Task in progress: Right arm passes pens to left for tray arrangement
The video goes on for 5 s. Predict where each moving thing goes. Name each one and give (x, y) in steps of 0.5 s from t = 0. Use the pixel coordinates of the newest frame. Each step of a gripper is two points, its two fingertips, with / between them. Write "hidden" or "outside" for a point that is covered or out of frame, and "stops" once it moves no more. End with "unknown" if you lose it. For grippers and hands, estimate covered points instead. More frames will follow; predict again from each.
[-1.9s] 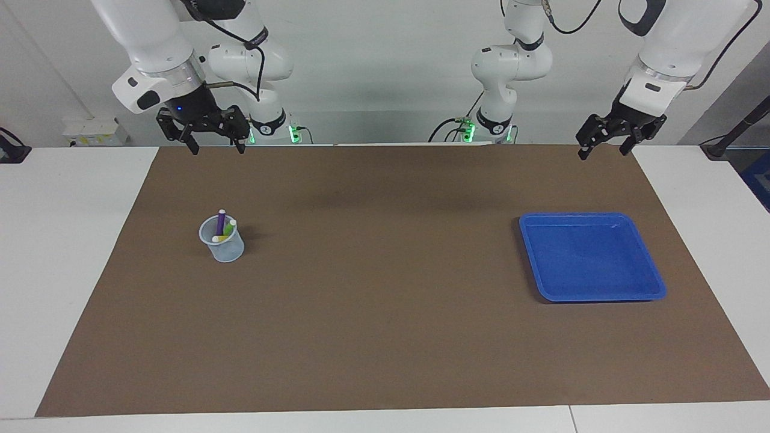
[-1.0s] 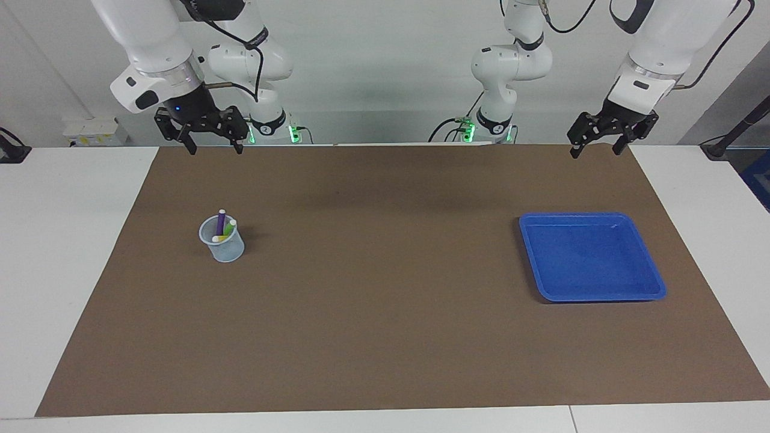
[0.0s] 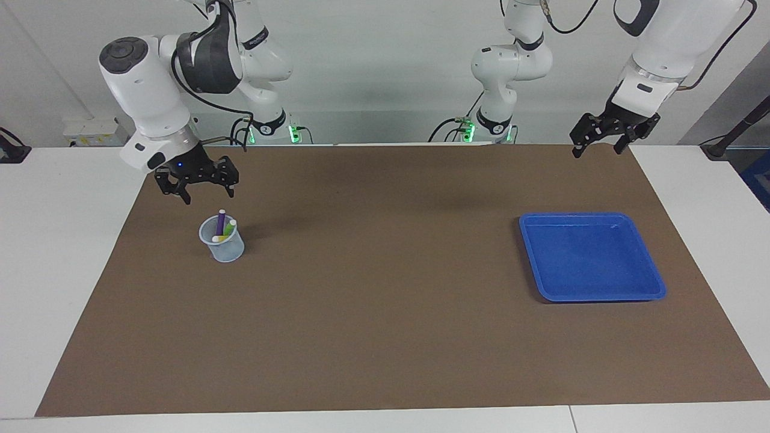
yellow pen: (221, 239) (221, 239) (221, 239) (221, 239) (222, 236) (222, 220) (245, 212) (317, 213) (396, 210) (426, 204) (458, 188)
robot's left gripper: (579, 155)/(617, 151) (581, 155)/(619, 151) (583, 155)/(621, 150) (583, 155)/(621, 150) (583, 155)/(621, 150) (583, 155)/(621, 150) (584, 155)/(622, 151) (583, 159)/(615, 150) (562, 147)/(590, 141) (522, 145)/(548, 143) (497, 154)/(508, 150)
robot's right gripper: (190, 209)/(229, 202) (196, 239)/(227, 234) (204, 243)/(225, 239) (211, 242)/(222, 241) (212, 238)/(219, 237) (201, 221)/(208, 219) (247, 208)/(255, 206) (318, 209)/(325, 208) (387, 202)/(393, 202) (420, 190)/(426, 190) (441, 180)/(446, 179)

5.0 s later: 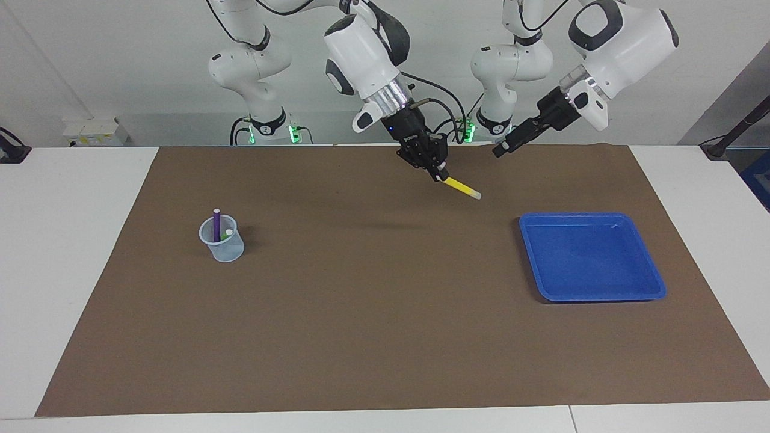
robot's left gripper: (497, 155)/(507, 151) (503, 177)/(497, 168) (489, 188)/(477, 176) (467, 192)/(456, 179) (461, 195)/(449, 182) (447, 202)/(437, 189) (450, 195)/(440, 184) (449, 195)/(443, 188) (449, 195)/(447, 191) (444, 192)/(441, 189) (440, 190)/(439, 187)
robot's right gripper: (441, 180)/(446, 179) (439, 182)/(444, 181) (437, 183)/(443, 182) (436, 184)/(442, 183) (436, 185)/(441, 184) (435, 186)/(440, 185) (434, 186)/(440, 186) (434, 186)/(439, 186) (435, 185)/(440, 185) (423, 188)/(440, 187) (361, 199)/(394, 198)

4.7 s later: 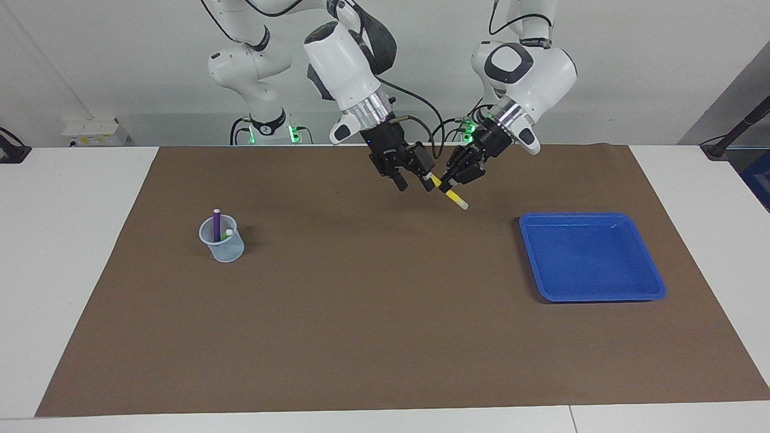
yellow pen: (449, 192) (463, 187) (479, 182) (527, 192) (554, 213) (558, 234) (555, 247) (551, 253) stops
robot's left gripper: (442, 191)/(440, 188) (443, 189)/(442, 186) (478, 180)/(482, 179) (526, 184)/(531, 184) (547, 206)/(553, 206) (553, 226)/(559, 227) (548, 244)/(554, 244) (545, 249)/(552, 249) (538, 249)/(554, 249) (543, 239)/(567, 239) (551, 226)/(573, 223)
robot's right gripper: (408, 190)/(431, 189) (325, 206)/(359, 203) (249, 204)/(288, 200) (216, 225)/(254, 214) (215, 238)/(246, 229) (219, 237)/(239, 232) stops

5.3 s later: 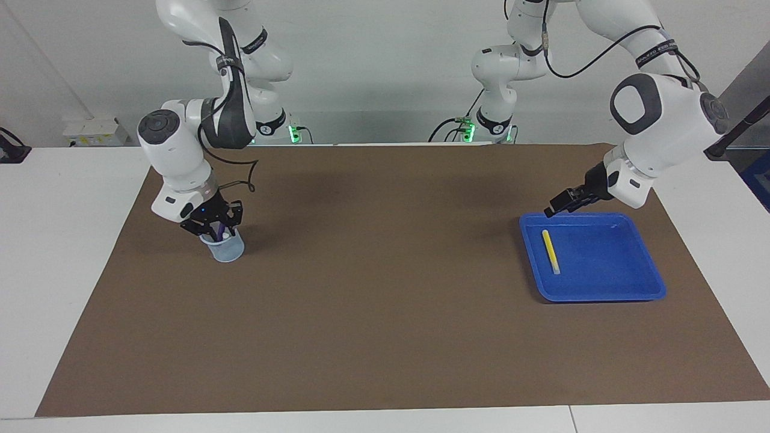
green pen: (224, 239) (222, 240) (221, 239) (215, 230) (226, 216) (280, 207) (347, 199) (391, 198) (428, 197) (443, 194) (441, 195)
robot's left gripper: (548, 214)/(567, 209) (546, 196)/(555, 188) (550, 194)/(547, 182) (549, 195)/(541, 179) (547, 193)/(539, 177) (548, 193)/(538, 177) (537, 197)/(525, 177) (521, 198)/(507, 175) (496, 199)/(481, 177) (463, 204)/(448, 183) (454, 203)/(442, 183)
robot's right gripper: (216, 240)/(233, 235) (218, 240)/(227, 237) (219, 239)/(226, 237) (210, 226)/(217, 224) (214, 210)/(222, 207) (271, 203)/(279, 200) (336, 195)/(343, 194) (375, 192)/(381, 192) (413, 190)/(418, 190) (427, 186)/(432, 185) (424, 188)/(430, 187)

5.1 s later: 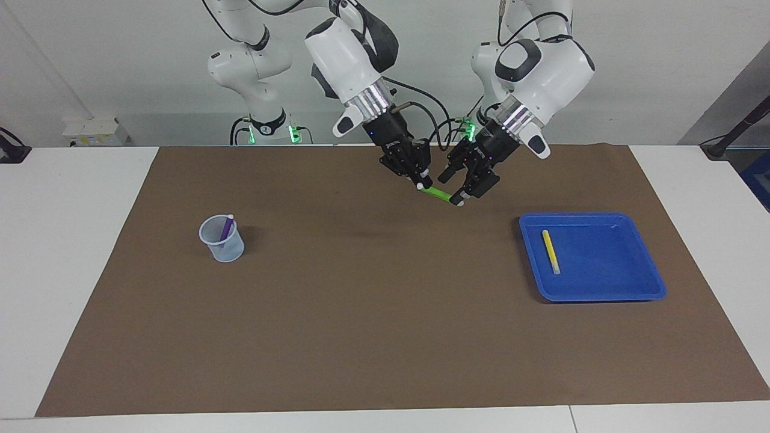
robot's left gripper: (454, 203)/(441, 183) (448, 205)/(436, 187) (446, 207)/(433, 189) (443, 211)/(431, 194) (437, 214)/(427, 199) (436, 212)/(426, 197) (433, 208)/(427, 199) (437, 203)/(434, 198) (437, 203)/(434, 197) (431, 196)/(429, 192) (432, 196)/(431, 192)
robot's right gripper: (424, 188)/(430, 187) (423, 189)/(429, 188) (420, 191)/(426, 190) (420, 192)/(425, 191) (420, 192)/(425, 191) (420, 193)/(425, 192) (420, 193)/(425, 192) (422, 191)/(427, 190) (422, 191)/(427, 190) (400, 195)/(425, 192) (326, 203)/(361, 198)

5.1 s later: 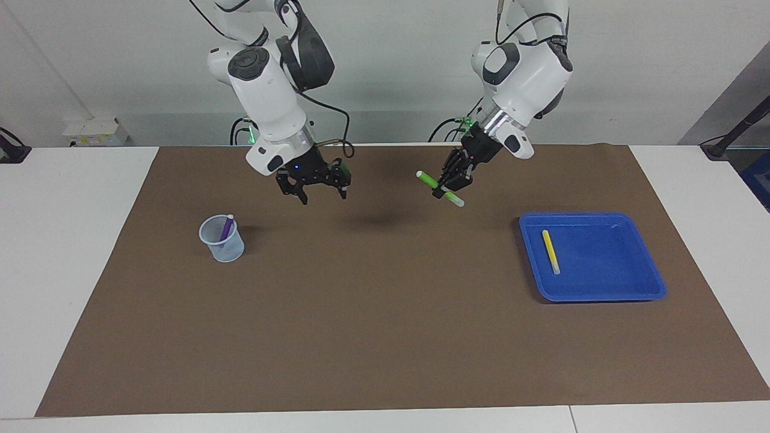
green pen: (440, 189) (482, 180) (521, 184) (583, 201) (588, 221) (582, 236) (579, 244) stops
purple pen: (224, 233) (224, 233) (224, 233) (224, 233) (224, 233) (224, 233) (225, 233) (223, 234) (209, 237) (206, 240) (218, 215)
robot's left gripper: (435, 197)/(434, 193) (474, 187)/(478, 185) (542, 188)/(548, 187) (576, 201)/(583, 200) (580, 220)/(586, 220) (575, 236)/(581, 236) (572, 247)/(578, 247) (572, 249)/(578, 249) (566, 250)/(584, 249) (571, 246)/(593, 244) (575, 234)/(602, 230)
robot's right gripper: (307, 202)/(342, 197) (240, 198)/(279, 193) (199, 215)/(237, 207) (216, 222)/(243, 218) (221, 222)/(242, 219) (220, 221)/(238, 219) (225, 219)/(233, 219) (220, 220)/(227, 219) (199, 226)/(206, 223) (196, 230)/(203, 228) (209, 209)/(216, 206)

